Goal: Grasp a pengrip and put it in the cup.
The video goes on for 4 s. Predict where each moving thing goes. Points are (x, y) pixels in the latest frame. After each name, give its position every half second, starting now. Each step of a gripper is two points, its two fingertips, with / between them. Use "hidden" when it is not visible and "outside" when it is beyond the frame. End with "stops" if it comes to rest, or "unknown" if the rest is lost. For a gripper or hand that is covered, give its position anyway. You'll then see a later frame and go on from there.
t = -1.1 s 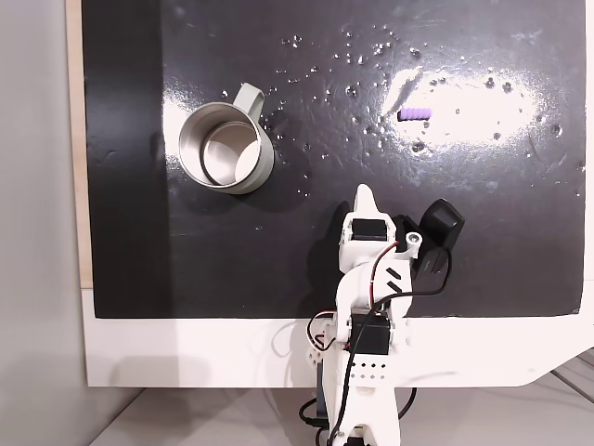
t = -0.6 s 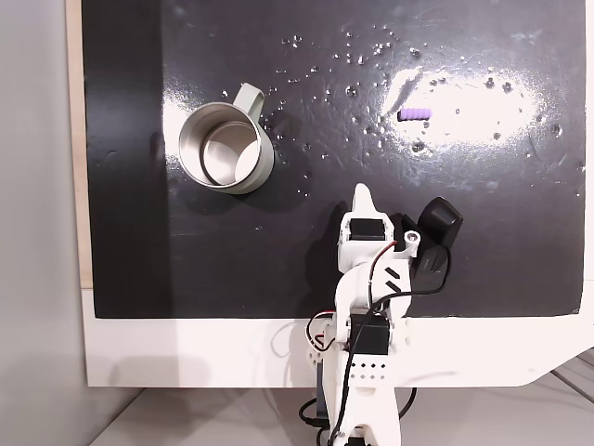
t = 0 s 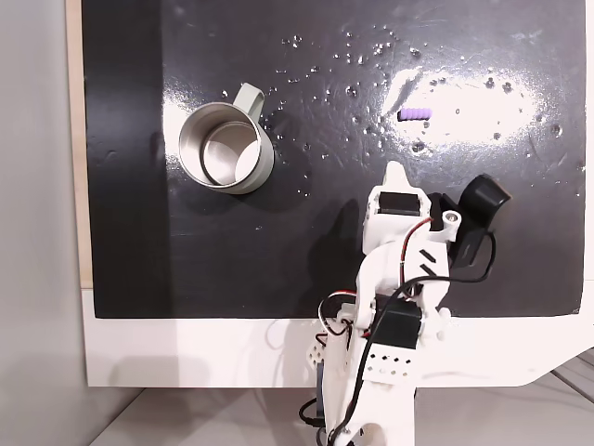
gripper: (397, 167)/(397, 167) (407, 136)/(408, 135) (420, 128)/(425, 101) (413, 133)/(418, 107) (413, 134)/(413, 133) (409, 126)/(409, 126) (313, 114)/(313, 114) (239, 141)/(239, 141) (224, 155)/(219, 149)

